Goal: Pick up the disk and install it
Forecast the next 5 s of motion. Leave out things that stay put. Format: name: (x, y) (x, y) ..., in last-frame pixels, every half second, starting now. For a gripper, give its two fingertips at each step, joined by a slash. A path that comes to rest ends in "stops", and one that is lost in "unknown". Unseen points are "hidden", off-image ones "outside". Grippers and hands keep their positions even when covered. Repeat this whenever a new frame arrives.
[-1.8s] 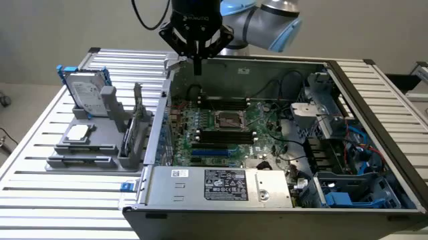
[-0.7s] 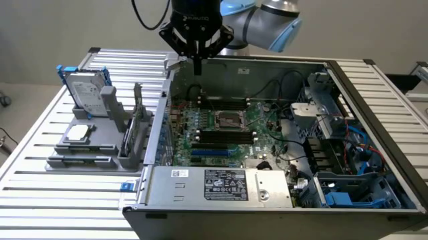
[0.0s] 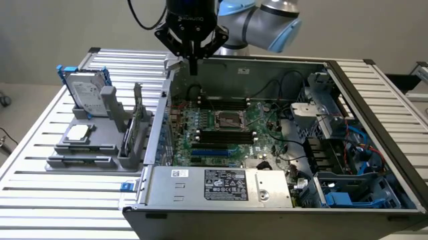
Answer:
gripper: (197, 77)/(197, 77) (186, 77)/(186, 77) (176, 74)/(176, 74) (166, 72)/(165, 72) (155, 70)/(155, 70) (145, 68)/(145, 68) (135, 66)/(135, 66) (126, 63)/(126, 63) (117, 60)/(117, 60) (108, 59)/(108, 59) (99, 58)/(98, 58)

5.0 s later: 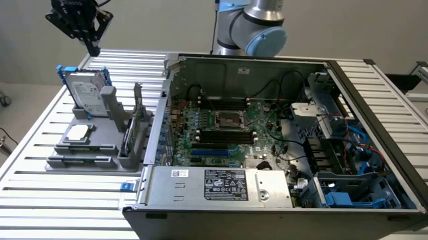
gripper: (99, 58)/(98, 58) (89, 58)/(89, 58) (80, 58)/(80, 58) (72, 58)/(72, 58) stops

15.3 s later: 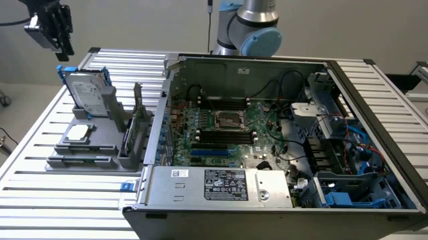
gripper: (71, 58)/(67, 64) (73, 59)/(67, 68) (74, 62)/(68, 71) (75, 66)/(70, 75) (76, 69)/(71, 78) (76, 71)/(72, 81) (77, 74)/(73, 84) (79, 77)/(74, 86) stops

